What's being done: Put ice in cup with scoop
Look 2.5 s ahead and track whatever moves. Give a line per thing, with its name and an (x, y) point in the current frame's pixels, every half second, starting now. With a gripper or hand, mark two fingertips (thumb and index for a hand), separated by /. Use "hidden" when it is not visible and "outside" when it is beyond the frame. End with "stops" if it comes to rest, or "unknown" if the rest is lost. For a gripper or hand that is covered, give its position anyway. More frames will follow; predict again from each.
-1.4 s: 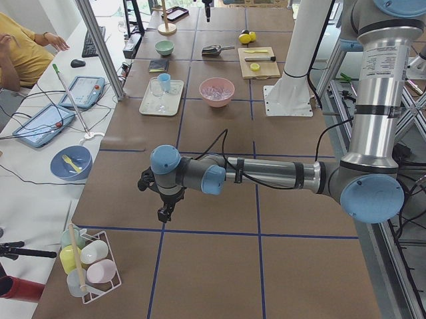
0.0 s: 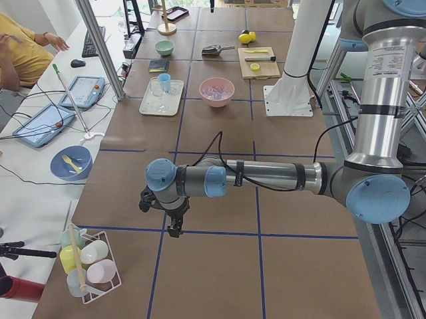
hand on the left: (9, 37)/(23, 43) (9, 37)/(16, 40) (9, 37)/(13, 39) (9, 37)/(14, 39) (10, 37)/(16, 39) (14, 40)/(20, 43)
hand on the right: (64, 41)/(69, 48) (64, 41)/(69, 48) (64, 41)/(69, 48) (64, 41)/(69, 48) (64, 41)/(69, 48) (50, 35)/(52, 40)
robot's left gripper: (180, 232)/(187, 209) (186, 234)/(192, 211) (197, 230)/(203, 207) (196, 229)/(202, 205) stops

